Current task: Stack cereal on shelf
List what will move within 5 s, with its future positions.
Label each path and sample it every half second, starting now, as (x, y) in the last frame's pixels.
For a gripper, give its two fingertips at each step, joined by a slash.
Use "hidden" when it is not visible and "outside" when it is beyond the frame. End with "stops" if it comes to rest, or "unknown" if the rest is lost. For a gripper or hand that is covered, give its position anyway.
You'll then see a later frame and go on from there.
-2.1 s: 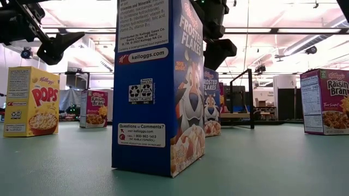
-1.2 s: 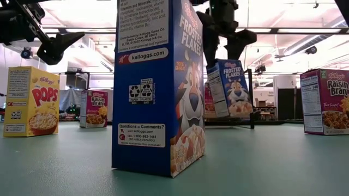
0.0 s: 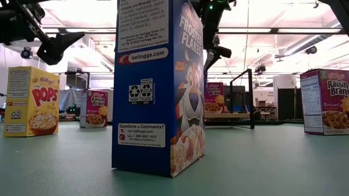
blue Frosted Flakes cereal box: (191, 89) hidden hidden hidden hidden hidden (194, 96) (194, 96) hidden hidden hidden
robot's right gripper: (187, 70)/(203, 74) (186, 81)/(201, 84) (183, 80)/(197, 83) (182, 81)/(196, 84) (182, 82)/(196, 85) (184, 81)/(199, 84) (188, 79)/(204, 83) (185, 82)/(201, 86) (184, 83)/(204, 87) stops

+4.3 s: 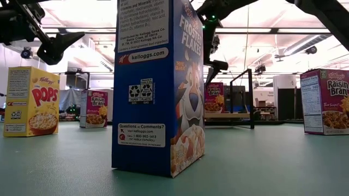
robot's right gripper: (185, 84)/(205, 87) (184, 85)/(204, 88) (183, 85)/(204, 88) (184, 86)/(202, 89) (182, 85)/(201, 88) (182, 84)/(201, 87) (182, 89)/(199, 92) (180, 87)/(197, 90) (182, 87)/(199, 90) (182, 89)/(199, 91) (180, 90)/(198, 93)

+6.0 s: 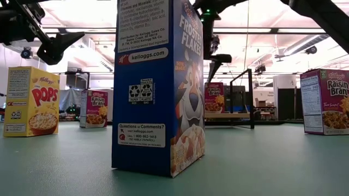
purple Raisin Bran cereal box: (328, 102) (328, 102) (328, 102) (328, 102) (328, 102) (328, 102) (328, 102) (328, 102) (346, 120) (348, 124) (348, 124)
robot's right gripper: (192, 82)/(209, 83) (211, 76)/(217, 77) (225, 65)/(232, 67) (230, 57)/(235, 63) (238, 47)/(239, 55) (248, 45)/(247, 54) (249, 54)/(248, 64) (249, 56)/(249, 66) (264, 45)/(270, 53) (259, 47)/(261, 58) (257, 45)/(255, 56)

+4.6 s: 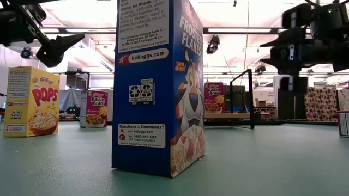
robot's right gripper: (261, 46)/(260, 58) (255, 42)/(253, 54) (252, 32)/(250, 44) (242, 54)/(243, 62) (264, 76)/(270, 80) (284, 80)/(293, 82) (311, 80)/(322, 80) (343, 82)/outside outside outside outside

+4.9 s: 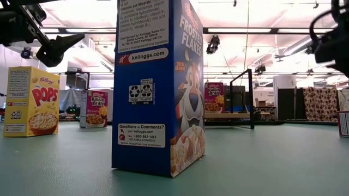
purple Raisin Bran cereal box: (348, 124) (348, 119) (335, 125) (337, 125) (339, 125) (341, 125) (338, 117) (331, 90) (333, 79) (337, 77) (340, 75)
robot's right gripper: outside outside (324, 105)/outside (344, 102)/outside outside outside outside (338, 82)/outside (345, 47)/outside (337, 18)/outside (338, 47)/outside

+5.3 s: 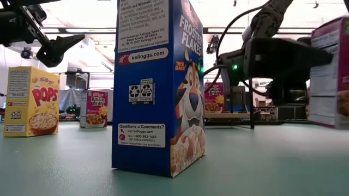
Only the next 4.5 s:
purple Raisin Bran cereal box: (342, 73) (338, 87) (336, 93) (335, 95) stops
robot's right gripper: (332, 57)/outside (327, 76)/outside (313, 87)/outside (299, 91)/outside (280, 85)/(325, 90) (274, 63)/(306, 76) (289, 53)/(280, 80) (285, 46)/(261, 74) (270, 43)/(248, 71) (258, 42)/(242, 71)

